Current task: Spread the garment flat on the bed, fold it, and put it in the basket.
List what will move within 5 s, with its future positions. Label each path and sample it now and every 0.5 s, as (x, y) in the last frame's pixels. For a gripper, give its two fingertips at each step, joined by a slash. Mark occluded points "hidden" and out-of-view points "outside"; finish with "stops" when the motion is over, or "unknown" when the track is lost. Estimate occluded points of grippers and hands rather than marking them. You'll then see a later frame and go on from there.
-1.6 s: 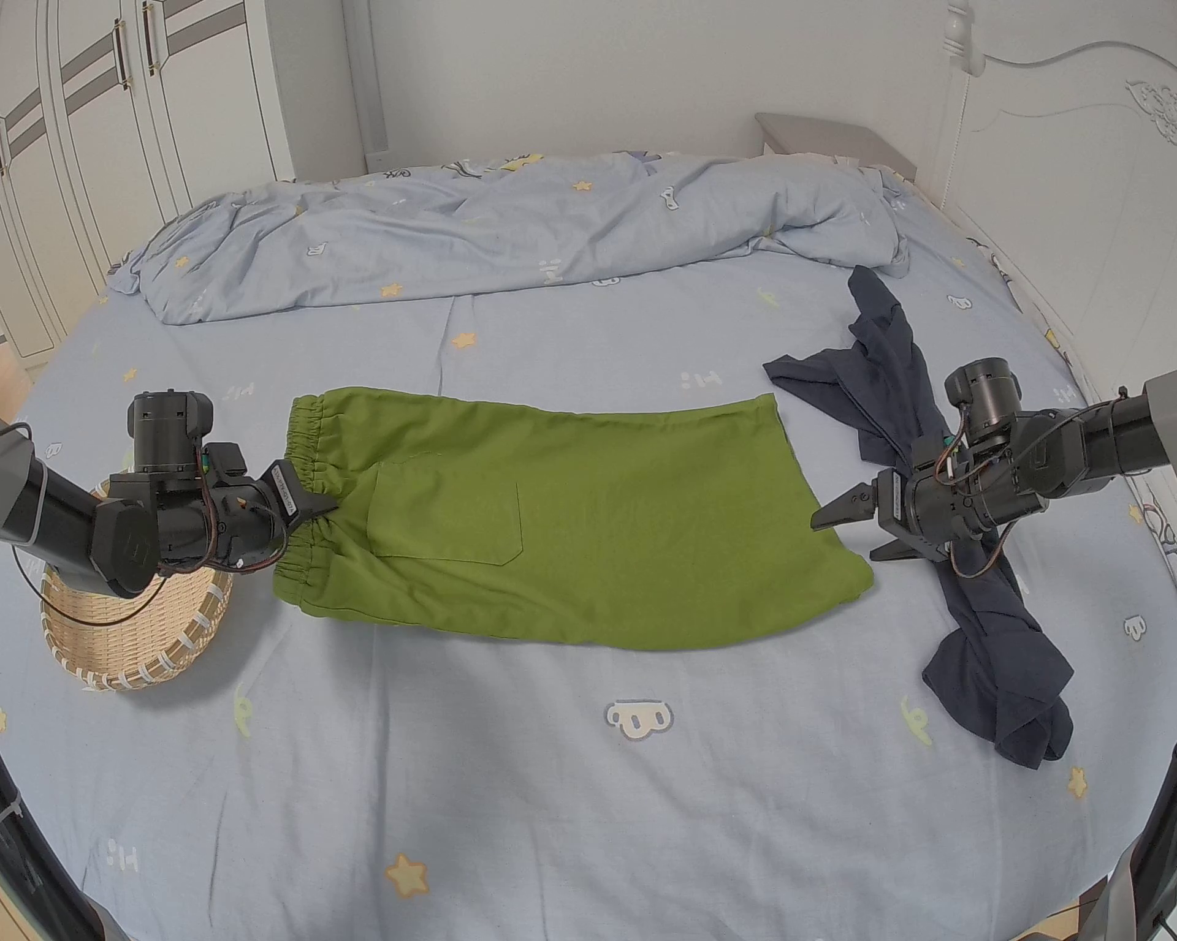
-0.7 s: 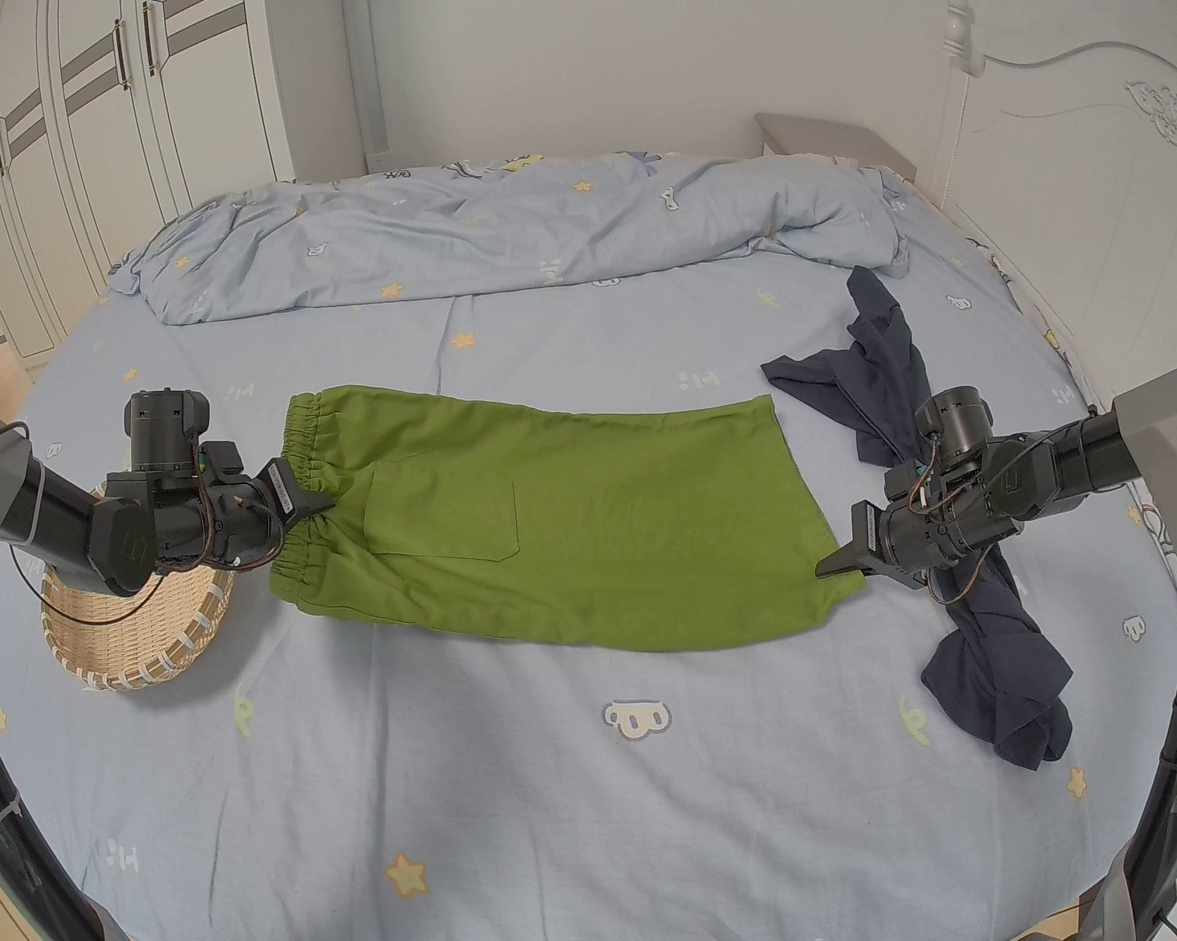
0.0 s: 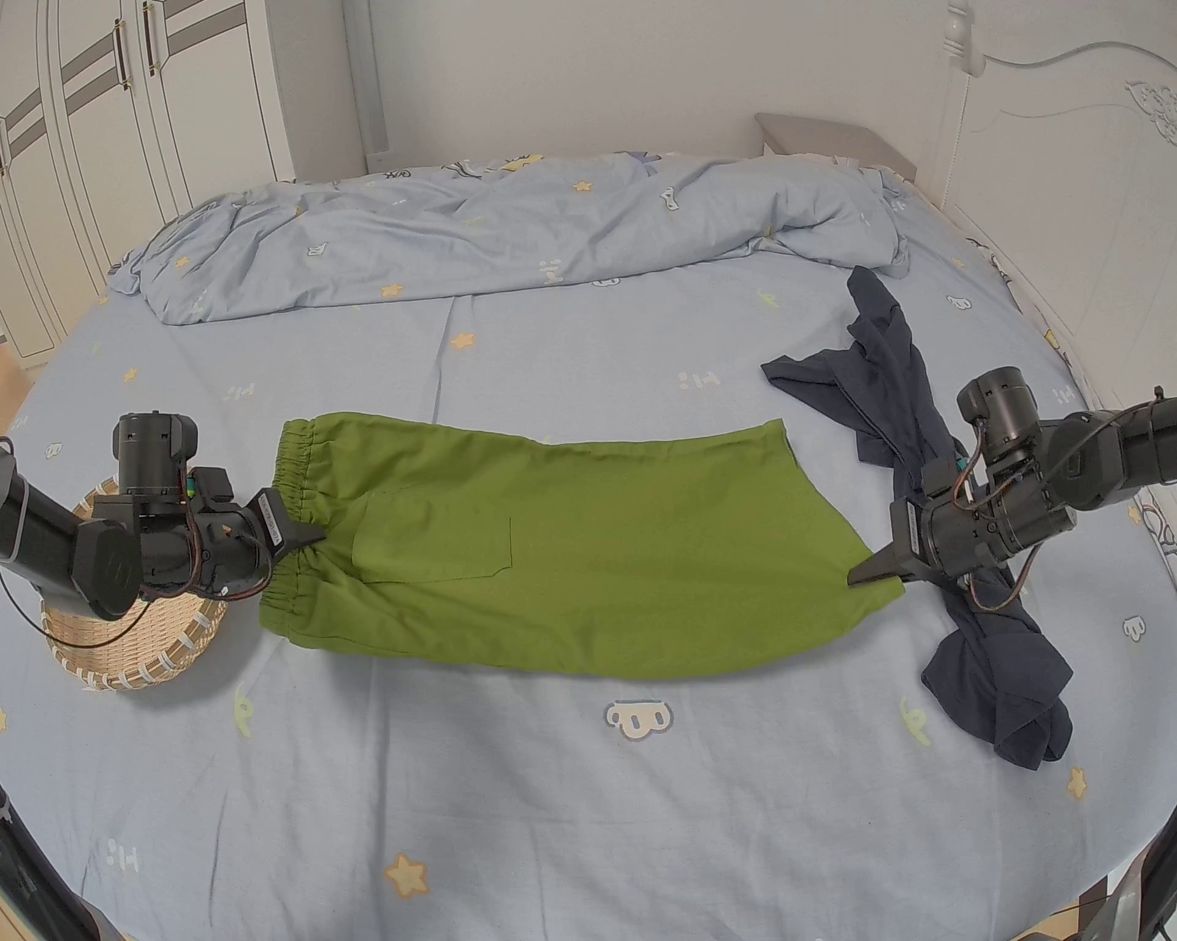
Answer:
green shorts: (572, 548) (570, 671) (564, 751) (540, 752) (514, 744) (514, 735) (581, 735) (639, 738) (659, 752) (680, 765) (684, 768)
robot's left gripper: (309, 538)/(318, 530) (287, 652)/(298, 647) (274, 736)/(285, 732) (252, 726)/(263, 724) (231, 718)/(242, 716) (227, 651)/(241, 648) (393, 639)/(415, 636) (606, 639)/(633, 633) (673, 682)/(746, 662) (666, 669)/(804, 604) (481, 724)/(584, 677)
robot's right gripper: (855, 581)/(860, 583) (885, 735)/(890, 736) (885, 816)/(894, 815) (847, 781)/(914, 776) (845, 726)/(915, 723) (850, 720)/(919, 718) (856, 721)/(925, 720) (861, 722)/(930, 721) (862, 724)/(931, 723) (863, 723)/(932, 723) (880, 631)/(945, 641)

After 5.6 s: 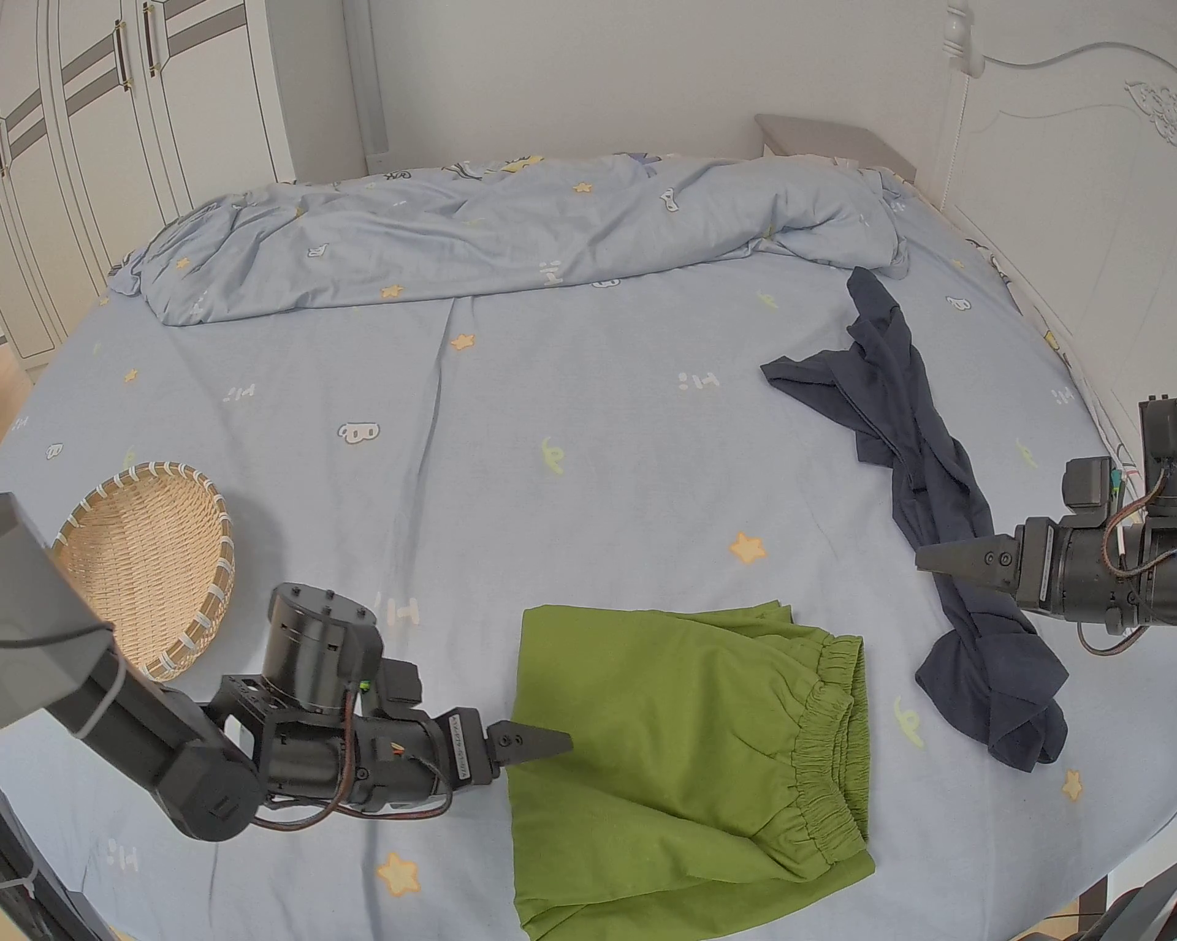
green shorts: (684, 768) (684, 768) (692, 767) (653, 759) (511, 726) (447, 739) (451, 752) (463, 761) (427, 651) (335, 523) (298, 518)
robot's left gripper: (488, 766)/(567, 739) (555, 785)/(632, 762) (596, 777)/(671, 756) (588, 754)/(595, 753) (459, 705)/(466, 702) (400, 716)/(406, 714) (410, 730)/(417, 728) (432, 754)/(441, 755) (398, 647)/(408, 653) (252, 424)/(260, 426) (225, 427)/(231, 427)

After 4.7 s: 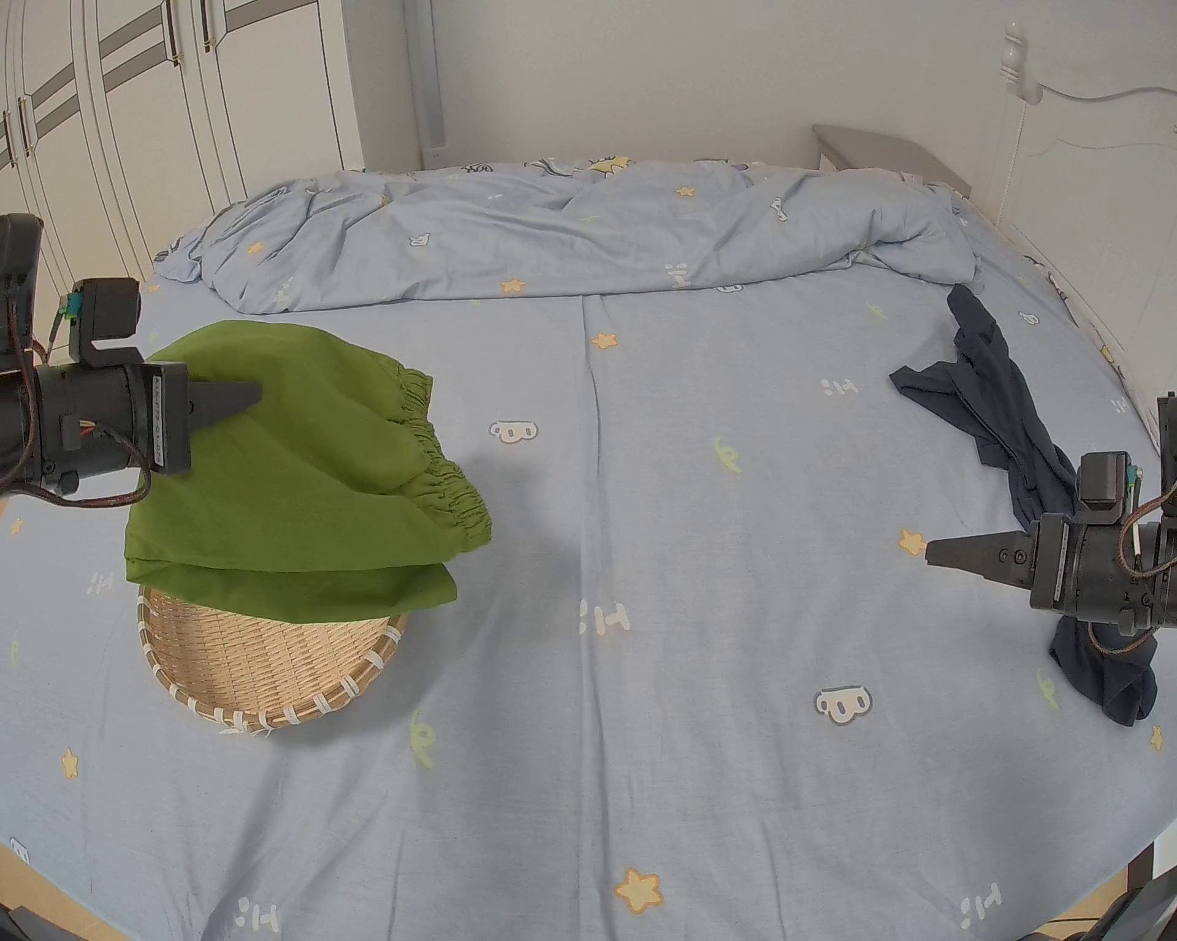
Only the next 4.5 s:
green shorts: (298, 472) (298, 548) (298, 562) (298, 576) stops
robot's left gripper: (249, 385)/(257, 386) (207, 489)/(213, 489) (219, 610)/(225, 609) (204, 632)/(253, 630) (148, 580)/(217, 579) (67, 575)/(139, 590) (86, 773)/(170, 845) (67, 808)/(147, 854) (55, 795)/(137, 837) (62, 797)/(147, 843)
robot's right gripper: (930, 553)/(986, 570) (933, 552)/(989, 569) (924, 569)/(980, 581) (923, 571)/(979, 582) (924, 568)/(980, 580) (984, 628)/(1034, 599) (1072, 836)/(1115, 758) (1078, 849)/(1137, 789) (1114, 843)/outside (1131, 821)/outside

